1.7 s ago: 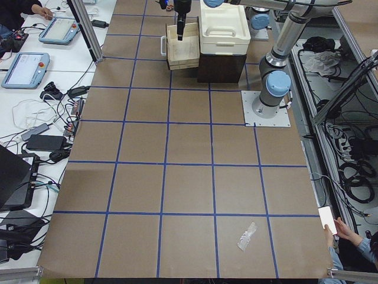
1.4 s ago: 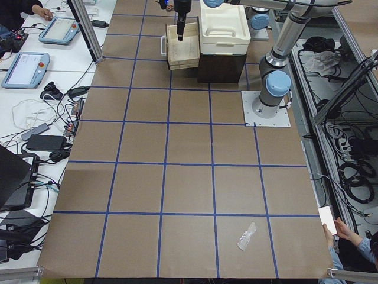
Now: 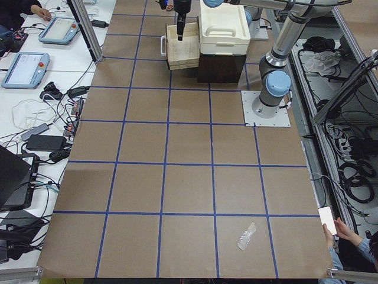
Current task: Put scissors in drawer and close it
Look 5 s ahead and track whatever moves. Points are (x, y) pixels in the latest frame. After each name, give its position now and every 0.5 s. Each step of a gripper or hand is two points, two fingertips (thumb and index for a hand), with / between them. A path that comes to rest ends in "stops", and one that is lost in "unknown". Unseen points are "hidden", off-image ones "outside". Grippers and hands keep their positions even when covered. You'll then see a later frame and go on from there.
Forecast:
robot's right gripper: outside outside outside (160, 4)/(166, 0) (163, 6)/(168, 2) (166, 6)/(168, 4) (165, 4)/(168, 2) outside outside outside outside

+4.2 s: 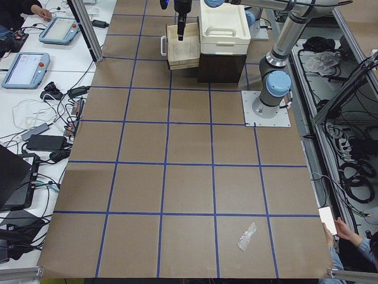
orange-handled scissors: hidden hidden hidden (170, 8) (171, 14) (171, 23) (172, 31) (175, 37) (176, 47) (178, 47) (180, 48)
robot's right gripper: outside outside outside (163, 2)/(164, 2) (165, 12)/(166, 11) (166, 24)/(168, 24) (169, 30)/(171, 30) (173, 36)/(175, 36) (171, 38)/(177, 37) (160, 21)/(174, 20) outside

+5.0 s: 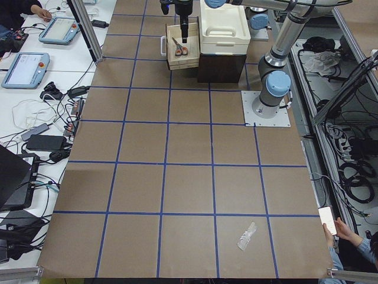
orange-handled scissors: (180, 48) (180, 48) (180, 48) (180, 48) (180, 48) (180, 48) (180, 48) (180, 48) (181, 47) (186, 46) (191, 45)
wooden drawer with white handle: (182, 46) (182, 46) (182, 46) (182, 46) (182, 46) (182, 46) (182, 46) (182, 46) (184, 45) (189, 44) (195, 44)
robot's left gripper: (184, 43)/(183, 32) (178, 45)/(177, 33) (167, 43)/(166, 32) (155, 43)/(155, 33) (152, 48)/(151, 39) (152, 51)/(150, 41) (156, 54)/(154, 45) (160, 56)/(159, 47) (163, 56)/(161, 48) (165, 51)/(163, 42) (172, 48)/(170, 39)

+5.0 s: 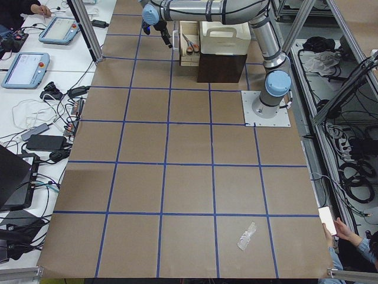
wooden drawer with white handle: (194, 44) (199, 44) (204, 44) (206, 44) (206, 44) (208, 44) (211, 44) stops
hand of person with phone on the left: (324, 223)/(327, 226) (324, 223)/(327, 226) (324, 223)/(327, 226) (324, 223)/(327, 226) (325, 223)/(327, 226) (324, 224)/(327, 226) (324, 224)/(327, 226) (324, 235)/(328, 236) (326, 263)/(330, 264) (328, 279)/(333, 280) (331, 280)/(337, 280)
hand of person with phone on the right: (338, 218)/(334, 221) (336, 219)/(334, 222) (335, 221)/(334, 224) (334, 222)/(334, 223) (334, 223)/(334, 220) (335, 221)/(333, 220) (336, 219)/(332, 219) (339, 218)/(334, 220) (344, 222)/(339, 223) stops
robot's left gripper: (171, 48)/(169, 39) (181, 47)/(179, 38) (192, 46)/(189, 38) (198, 46)/(195, 38) (183, 39)/(179, 29) (182, 46)/(181, 38) (194, 46)/(192, 38) (180, 40)/(179, 31) (167, 30)/(170, 21) (186, 32)/(188, 22) (175, 33)/(177, 22)

